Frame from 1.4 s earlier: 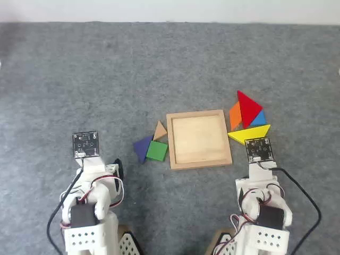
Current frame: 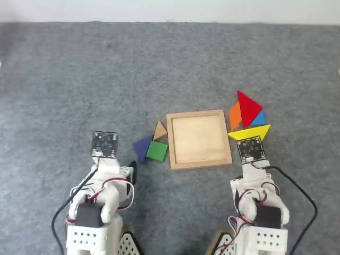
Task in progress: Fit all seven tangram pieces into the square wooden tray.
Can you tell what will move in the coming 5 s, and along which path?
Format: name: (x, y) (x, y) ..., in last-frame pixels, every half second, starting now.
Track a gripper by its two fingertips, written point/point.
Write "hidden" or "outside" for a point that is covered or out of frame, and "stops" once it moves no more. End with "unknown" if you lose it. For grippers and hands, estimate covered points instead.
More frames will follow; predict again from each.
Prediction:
large red triangle: (249, 109) (249, 109) (249, 109) (249, 109) (249, 109) (249, 110) (251, 115) (252, 120) (249, 120) (248, 119) (253, 117)
large yellow triangle: (251, 136) (251, 136) (251, 136) (251, 136) (251, 136) (251, 136) (252, 140) (253, 147) stops
orange parallelogram: (235, 116) (235, 116) (235, 116) (235, 116) (235, 116) (233, 116) (232, 117) (231, 119) (229, 117) stops
small light blue triangle: (259, 120) hidden hidden hidden (259, 120) (260, 121) (261, 125) (267, 132) stops
left gripper: (112, 174)/(117, 174) (110, 159)/(116, 159) (108, 143)/(114, 144) (106, 128)/(112, 129) (98, 131)/(104, 131) stops
right gripper: (247, 179)/(253, 178) (251, 161)/(257, 160) (254, 144)/(261, 141) (258, 126)/(266, 123) (243, 108)/(260, 104) (240, 113)/(260, 108) (240, 116)/(260, 112) (244, 125)/(264, 120) (237, 125)/(259, 121) (239, 122)/(258, 119) (244, 118)/(262, 115)

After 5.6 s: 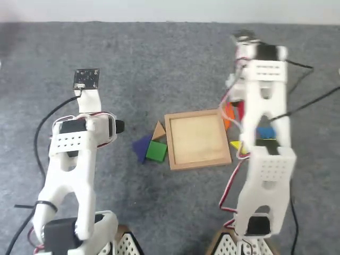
large red triangle: (246, 104) (191, 133) (188, 139) (187, 140) (188, 141) (185, 142) (182, 143) (178, 143) stops
right gripper: (237, 106)/(255, 103) (182, 134)/(198, 129) (178, 142)/(195, 135) (177, 142)/(194, 135) (176, 143)/(195, 136) (174, 146)/(192, 138) (172, 148)/(190, 140) (165, 151)/(183, 143) (190, 123)/(208, 116) (254, 145)/(268, 134) (257, 157)/(265, 141)

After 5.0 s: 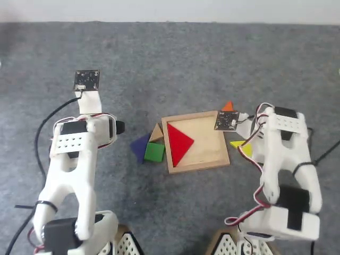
large yellow triangle: (254, 148) hidden hidden hidden (254, 146) (254, 149) (249, 152) hidden hidden (239, 155) (233, 155)
right gripper: (257, 157)/(265, 141) (258, 160)/(261, 141) (259, 160)/(260, 140) (258, 159)/(259, 140) (258, 158)/(259, 139) (256, 159)/(258, 141) (251, 161)/(254, 144) (239, 164)/(244, 146) (238, 164)/(245, 147) (243, 166)/(251, 149) (242, 166)/(254, 150)

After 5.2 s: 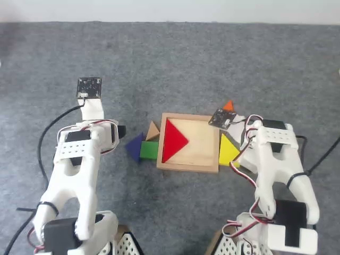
large yellow triangle: (231, 155) (231, 152) (231, 152) (231, 152) (231, 152) (233, 152) (237, 147) hidden hidden hidden hidden
right gripper: (242, 166)/(255, 150) (240, 157)/(255, 143) (229, 150)/(246, 135) (226, 155)/(243, 139) (223, 160)/(239, 143) (220, 164)/(236, 146) (225, 155)/(242, 138) (228, 156)/(244, 139) (229, 161)/(245, 144) (229, 159)/(245, 142) (229, 156)/(245, 139)

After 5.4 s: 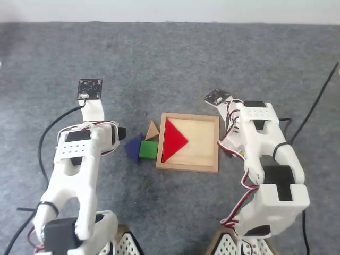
large yellow triangle: (242, 145) (237, 144) (237, 141) (239, 138) (239, 137) (235, 133) (234, 129) (236, 127) stops
right gripper: (229, 154)/(245, 137) (228, 150)/(244, 136) (228, 145)/(243, 133) (228, 140)/(244, 129) (229, 137)/(245, 128) (225, 133)/(243, 126) (220, 127)/(242, 124) (220, 125)/(243, 124) (222, 125)/(245, 125) (223, 125)/(246, 125) (226, 125)/(246, 125)

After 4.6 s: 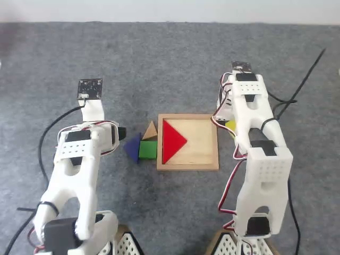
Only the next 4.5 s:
large yellow triangle: (237, 126) (237, 126) (231, 117) hidden hidden hidden (189, 125) stops
right gripper: (223, 125)/(246, 125) (226, 125)/(246, 125) (222, 119)/(239, 113) (200, 123)/(210, 108) (189, 129)/(193, 112) (188, 134)/(190, 116) (188, 138)/(187, 119) (188, 140)/(186, 120) (235, 121)/(246, 104) (270, 135)/(283, 121)

